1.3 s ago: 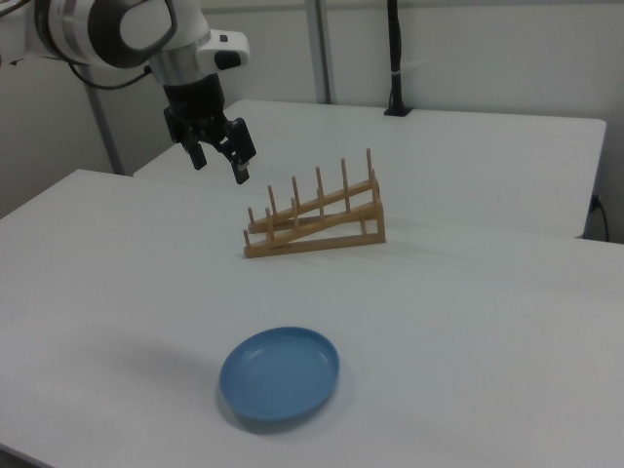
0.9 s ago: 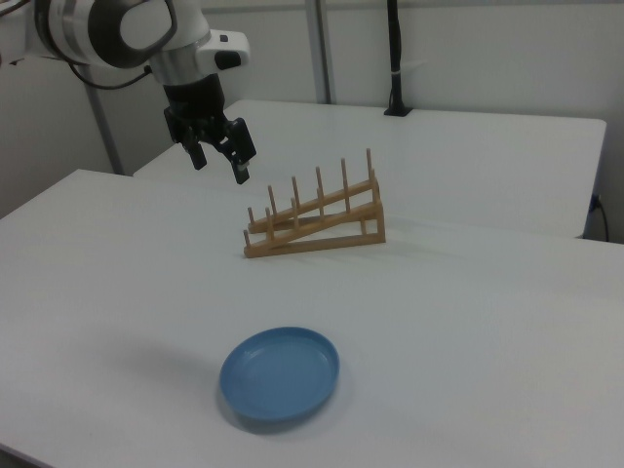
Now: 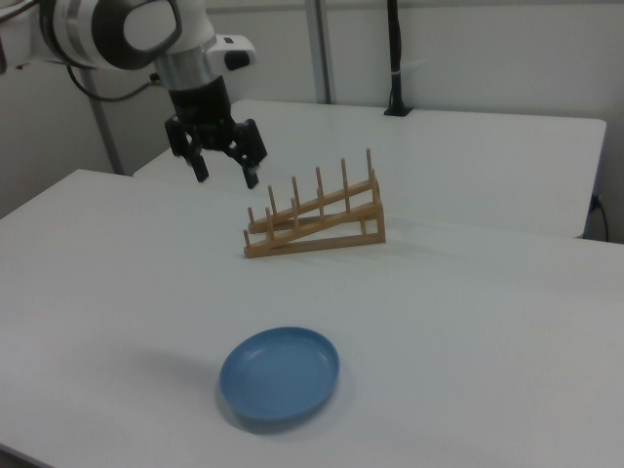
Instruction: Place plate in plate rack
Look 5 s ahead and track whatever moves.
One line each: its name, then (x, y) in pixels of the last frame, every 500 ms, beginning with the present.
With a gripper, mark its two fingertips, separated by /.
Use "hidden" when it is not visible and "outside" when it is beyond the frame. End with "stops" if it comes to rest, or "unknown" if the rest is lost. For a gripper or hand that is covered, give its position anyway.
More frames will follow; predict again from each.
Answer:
blue plate: (280, 375) (280, 375) (280, 375) (280, 375) (281, 352) (282, 326) (284, 298) (303, 223) (323, 162) (344, 133) (362, 112)
gripper: (251, 183)/(206, 176) (302, 244)/(249, 242) (365, 347)/(311, 339) (362, 376)/(312, 361) (353, 381)/(324, 370) (336, 364)/(333, 362) (332, 316)/(330, 315) (337, 225)/(335, 224) (355, 151)/(353, 151) (368, 109)/(366, 110) (370, 107)/(369, 107)

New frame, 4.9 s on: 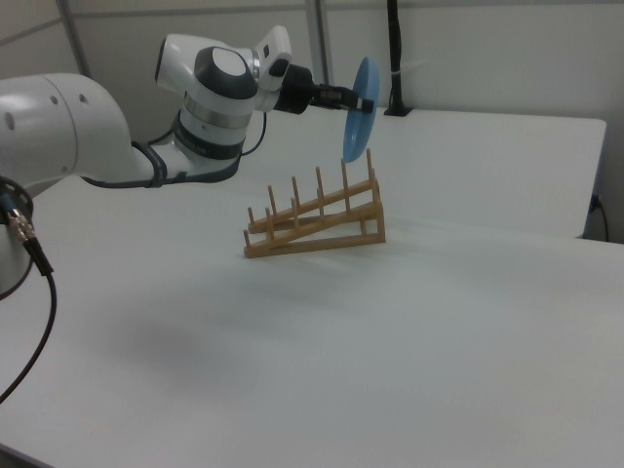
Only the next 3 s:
blue plate: (362, 109) (362, 123) (362, 136) (364, 161) stops
gripper: (372, 106)/(370, 106) (368, 109)/(367, 109) (368, 128)/(367, 128) (372, 135)/(365, 136) (374, 129)/(357, 129) (340, 89)/(322, 66) (256, 131)/(252, 103)

